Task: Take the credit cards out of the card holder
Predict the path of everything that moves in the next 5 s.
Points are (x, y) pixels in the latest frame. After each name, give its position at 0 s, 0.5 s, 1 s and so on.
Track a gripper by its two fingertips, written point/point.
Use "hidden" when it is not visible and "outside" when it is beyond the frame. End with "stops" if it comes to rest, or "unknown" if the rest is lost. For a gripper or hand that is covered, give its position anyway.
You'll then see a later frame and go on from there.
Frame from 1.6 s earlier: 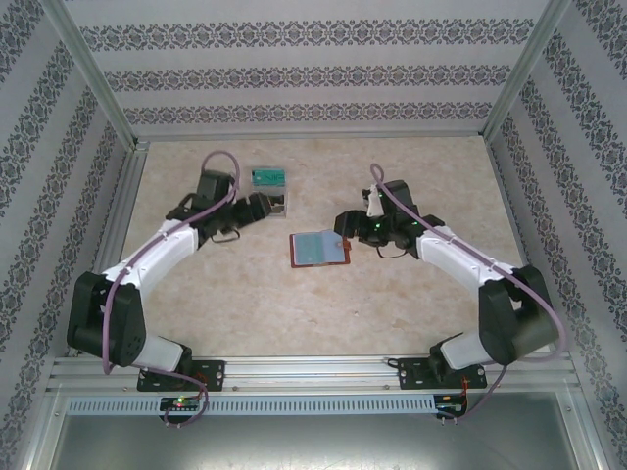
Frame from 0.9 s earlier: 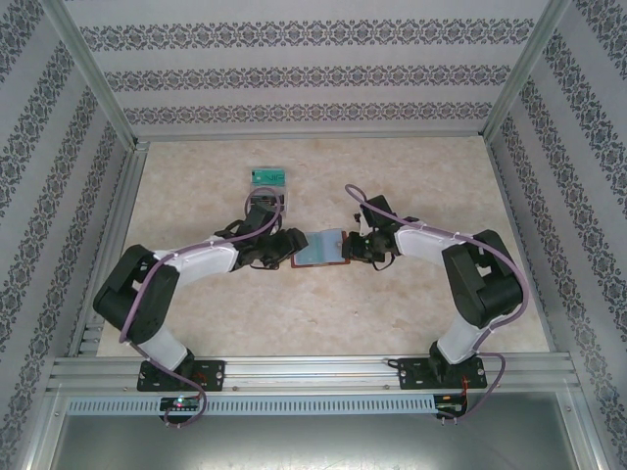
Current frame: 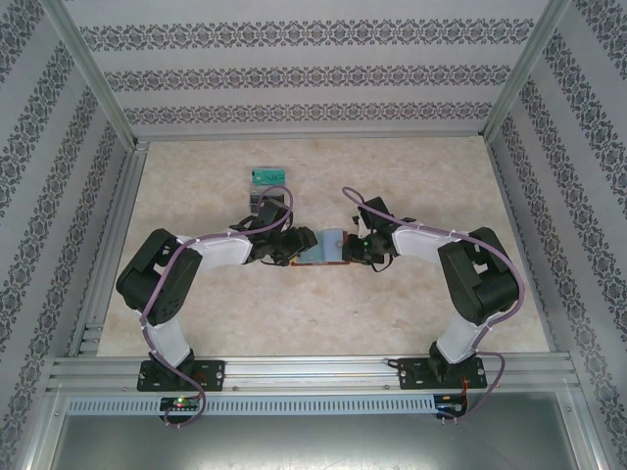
robot's left gripper: (279, 246)/(293, 233) (292, 238)/(307, 224) (285, 238)/(303, 225) (270, 235)/(286, 225) (278, 242)/(294, 232) (287, 241)/(303, 231) (280, 238)/(297, 227) (280, 241)/(297, 231) (287, 242)/(306, 229) (287, 242)/(309, 227) (289, 241)/(310, 226)
robot's right gripper: (345, 255)/(350, 256) (345, 255)/(350, 256) (356, 248)/(366, 251) (336, 232)/(344, 234) (341, 248)/(350, 250) (341, 250)/(350, 252) (341, 250)/(350, 252) (341, 250)/(350, 252) (341, 250)/(350, 252) (340, 250)/(350, 252) (345, 249)/(358, 252)

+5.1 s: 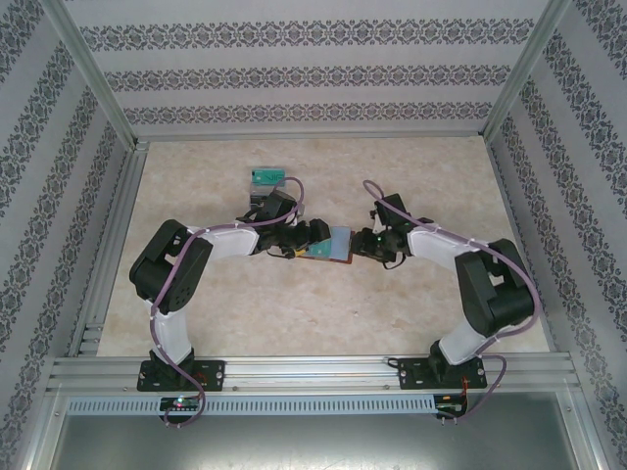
teal VIP card: (320, 242) (320, 242) (320, 242) (321, 242) (324, 242) (330, 241) (338, 237) (346, 234) (336, 215) (322, 212) (321, 212)
robot's left gripper: (288, 241)/(310, 226) (288, 241)/(308, 227) (288, 241)/(308, 227) (288, 241)/(308, 227) (288, 241)/(307, 227) (288, 242)/(307, 228) (288, 242)/(307, 228) (282, 226)/(300, 211) (291, 211)/(297, 204) (297, 208)/(302, 200) (297, 205)/(301, 199)
robot's right gripper: (353, 247)/(365, 251) (342, 237)/(344, 238) (331, 239)/(335, 241) (328, 239)/(331, 242) (330, 239)/(330, 240) (339, 241)/(339, 241) (352, 242)/(352, 242) (355, 232)/(356, 232) (345, 214)/(346, 214) (333, 209)/(333, 210) (332, 210)/(332, 210)

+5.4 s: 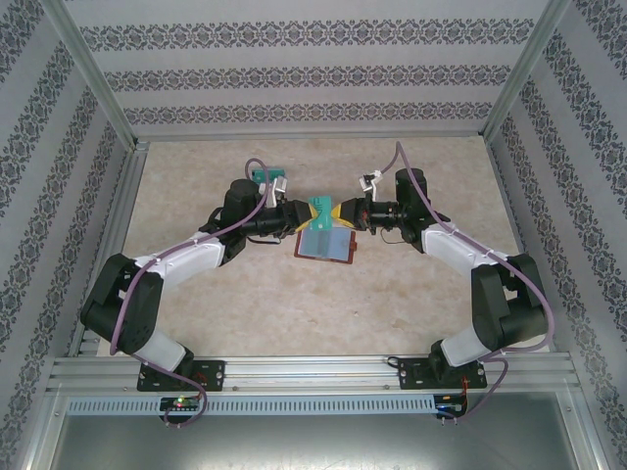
teal VIP card: (320, 213) (321, 213) (321, 213) (297, 202) (286, 193) (279, 185) (272, 177) stops
robot's left gripper: (297, 204)/(300, 199) (296, 202)/(299, 197) (297, 199)/(297, 198) (270, 194)/(271, 193) (242, 195)/(243, 195) (244, 194)/(245, 195) (236, 177)/(236, 177) (239, 177)/(239, 177) (240, 179)/(240, 180) (240, 175)/(242, 184) (237, 156)/(244, 170)
robot's right gripper: (332, 212)/(333, 212) (333, 213)/(333, 213) (332, 211)/(335, 217) (338, 206)/(350, 221) (344, 202)/(360, 212) (350, 209)/(372, 209) (347, 212)/(371, 212) (343, 208)/(368, 209) (342, 208)/(367, 210) stops

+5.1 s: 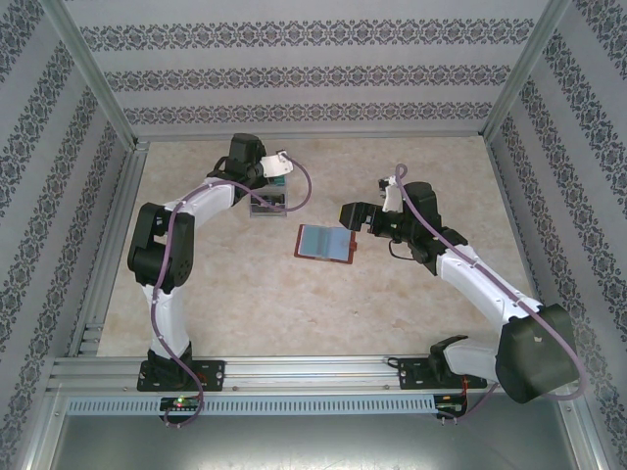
robot's left gripper: (236, 153)/(244, 167) (235, 158)/(246, 176) (234, 161)/(246, 181) (232, 158)/(245, 178) (230, 148)/(245, 166) (218, 136)/(246, 155) (189, 137)/(227, 128) (234, 217)/(254, 207) (267, 238)/(281, 230) (281, 237)/(293, 230) (283, 240)/(295, 233)
robot's right gripper: (340, 210)/(364, 213) (340, 210)/(363, 214) (340, 210)/(362, 215) (338, 213)/(361, 218) (336, 210)/(359, 216) (339, 205)/(364, 210) (347, 206)/(372, 216) (335, 225)/(347, 230) (342, 244)/(348, 246) (347, 250)/(349, 251) (347, 250)/(349, 251)

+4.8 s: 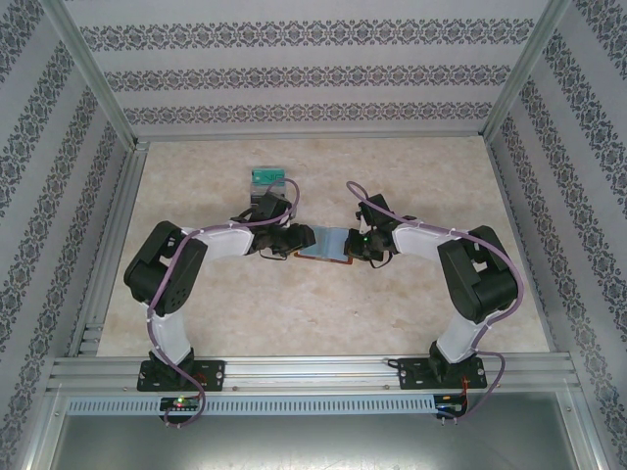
teal card with black stripe: (313, 242) (313, 242) (317, 242) (320, 243) (320, 243) (320, 243) (320, 243) (323, 243) (327, 243) (337, 237) (343, 228)
robot's left gripper: (281, 240)/(293, 233) (290, 240)/(303, 232) (302, 233)/(319, 223) (324, 236)/(341, 227) (314, 230)/(329, 221) (291, 229)/(296, 226) (291, 238)/(295, 235) (291, 238)/(295, 236) (292, 238)/(293, 238) (292, 238)/(293, 238) (293, 223)/(304, 214)
robot's right gripper: (347, 250)/(349, 251) (347, 250)/(348, 251) (347, 250)/(349, 251) (365, 240)/(368, 241) (361, 241)/(366, 243) (336, 229)/(341, 231) (330, 241)/(334, 243) (330, 241)/(334, 243) (335, 241)/(335, 242) (351, 242)/(351, 243) (353, 228)/(353, 229)

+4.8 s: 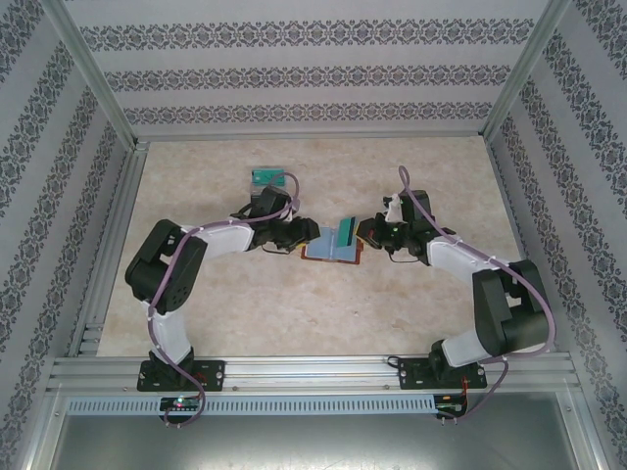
teal card with black stripe: (346, 232) (338, 219) (332, 214) (331, 214) (330, 214) (329, 214) hidden hidden hidden hidden hidden
robot's left gripper: (289, 234)/(300, 226) (299, 208)/(307, 200) (304, 200)/(308, 193) (308, 199)/(311, 193) (310, 196)/(311, 195) (304, 202)/(304, 202) (260, 193)/(261, 193) (248, 192)/(249, 193) (241, 177)/(242, 178) stops
robot's right gripper: (354, 230)/(355, 230) (349, 218)/(349, 218) (343, 212)/(344, 213) (342, 210)/(342, 210) (342, 208)/(345, 213) (343, 206)/(355, 221) (344, 212)/(363, 222) (354, 212)/(376, 215) stops

